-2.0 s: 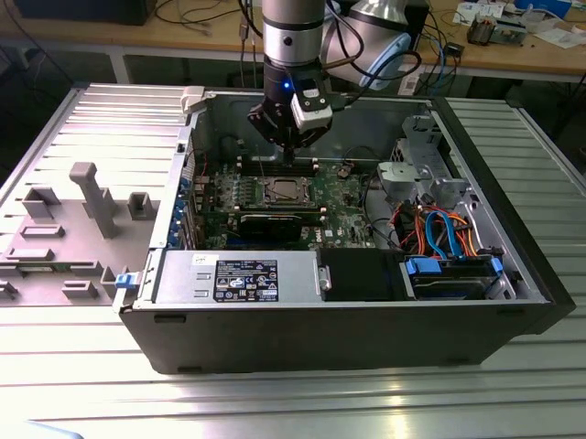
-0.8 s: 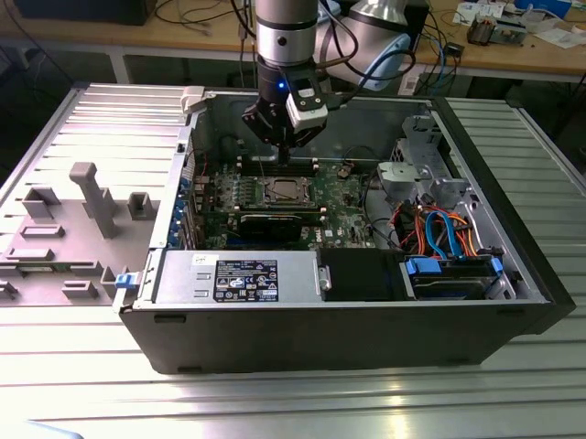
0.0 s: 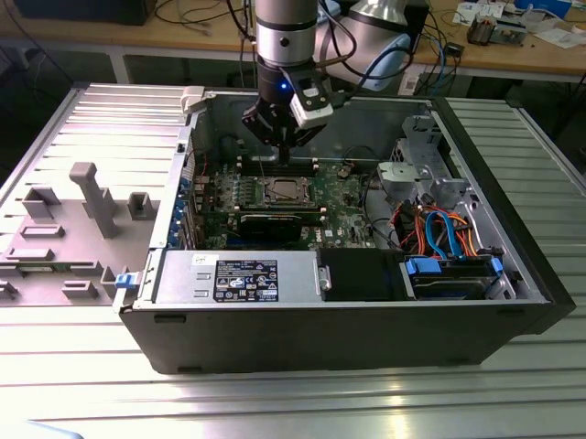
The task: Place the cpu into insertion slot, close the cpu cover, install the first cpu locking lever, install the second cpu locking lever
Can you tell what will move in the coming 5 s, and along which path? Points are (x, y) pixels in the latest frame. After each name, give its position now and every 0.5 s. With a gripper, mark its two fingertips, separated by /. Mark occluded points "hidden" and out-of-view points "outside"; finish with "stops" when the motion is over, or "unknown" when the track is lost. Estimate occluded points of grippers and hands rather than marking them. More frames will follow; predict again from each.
gripper: (284, 163)/(283, 163) (279, 163)/(278, 163) (276, 163)/(276, 163) (276, 163)/(276, 163) (276, 163)/(275, 163) (269, 163)/(268, 163) (258, 162)/(258, 162) (252, 160)/(252, 160) stops

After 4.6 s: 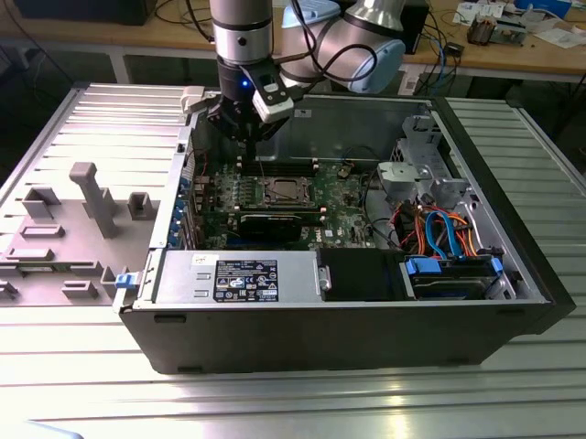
metal CPU locking lever: (260, 163) (260, 163) (260, 163) (260, 163) (263, 164) (268, 165) (273, 166) (278, 167) stops
gripper: (252, 158)/(251, 158) (251, 157)/(251, 157) (251, 157)/(251, 157) (251, 157)/(250, 157) (251, 156)/(250, 156) (253, 156)/(253, 156) (258, 156)/(258, 156) (266, 156)/(266, 156) (271, 156)/(271, 156) stops

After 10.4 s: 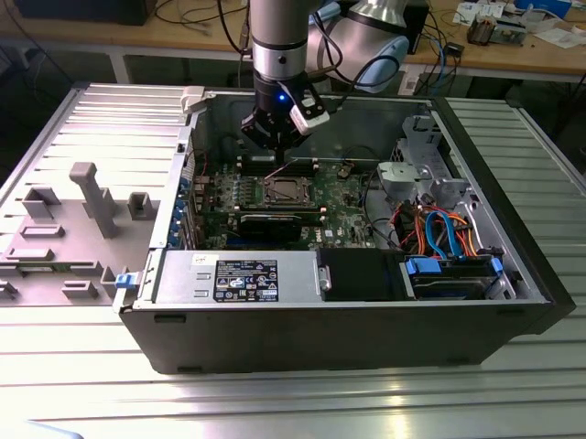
gripper: (279, 163)/(279, 163) (279, 163)/(279, 163) (280, 164)/(280, 164) (281, 164)/(281, 164) (282, 164)/(282, 164) (284, 164)/(284, 164) (287, 165)/(286, 165) (289, 166)/(289, 167) (292, 169)/(292, 169) stops

